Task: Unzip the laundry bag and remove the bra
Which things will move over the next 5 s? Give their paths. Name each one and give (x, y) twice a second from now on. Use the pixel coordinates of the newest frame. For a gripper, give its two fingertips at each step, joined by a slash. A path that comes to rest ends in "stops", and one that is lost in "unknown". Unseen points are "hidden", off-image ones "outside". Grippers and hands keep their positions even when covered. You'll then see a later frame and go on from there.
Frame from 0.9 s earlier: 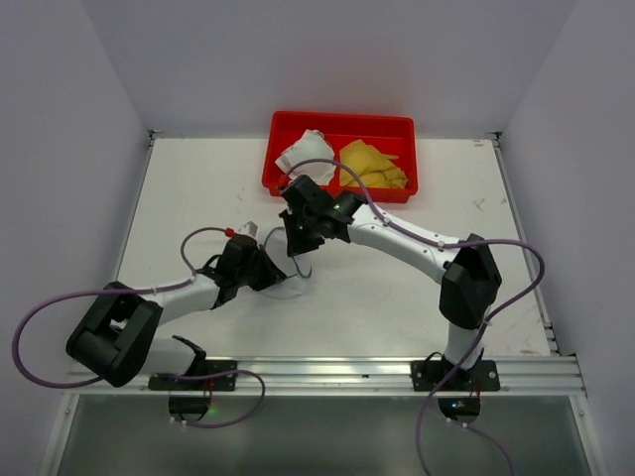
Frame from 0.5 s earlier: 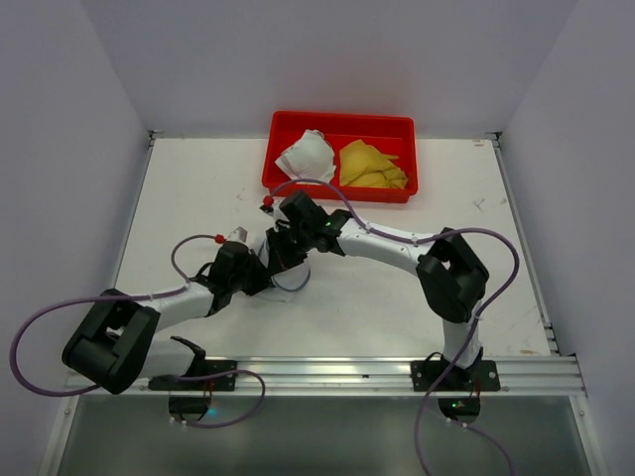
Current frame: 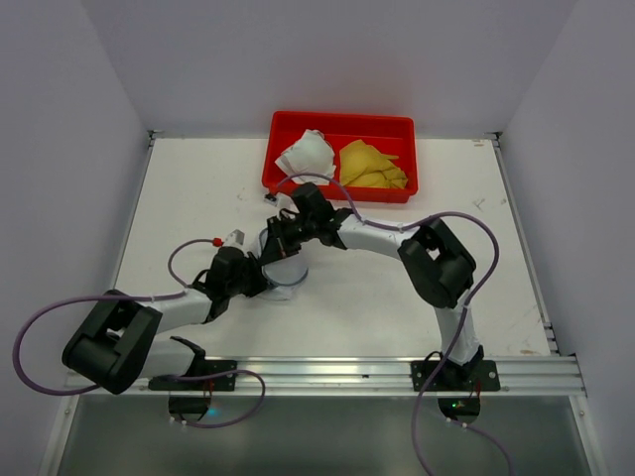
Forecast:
white mesh laundry bag: (281, 267) (283, 273) (286, 273) (293, 271) (299, 270) (300, 270) (299, 268) (299, 267) (304, 273) (312, 262) (314, 259)
robot's left gripper: (277, 279)/(278, 278) (268, 285)/(279, 280) (258, 282)/(268, 278) (258, 283)/(261, 282) (265, 278)/(265, 278) (268, 278)/(269, 278) (271, 278)/(271, 278) (272, 276)/(272, 276) (273, 277)/(273, 277) (264, 271)/(272, 267) (230, 220)/(258, 208)
robot's right gripper: (260, 264)/(261, 264) (256, 263)/(263, 262) (259, 263)/(266, 263) (269, 260)/(277, 258) (278, 253)/(288, 250) (293, 256)/(293, 256) (286, 251)/(286, 251) (271, 255)/(271, 255) (282, 276)/(282, 276) (274, 268)/(293, 263) (298, 198)/(330, 192)

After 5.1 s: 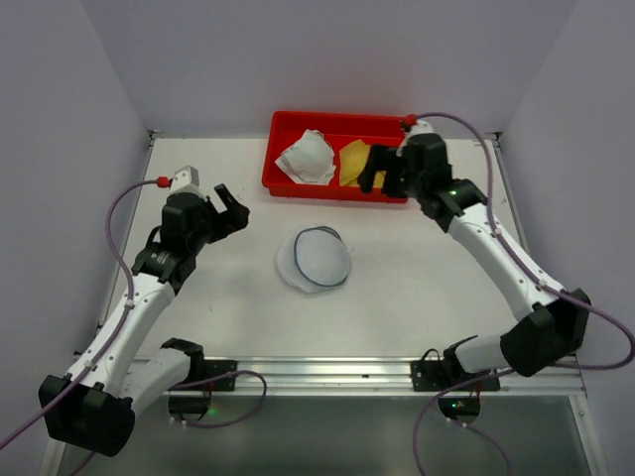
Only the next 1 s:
robot's left gripper: (216, 222)/(247, 209) (149, 201)/(190, 190) (106, 214)/(152, 201)
robot's right gripper: (359, 180)/(393, 182) (489, 191)/(534, 202) (507, 225)/(555, 229)

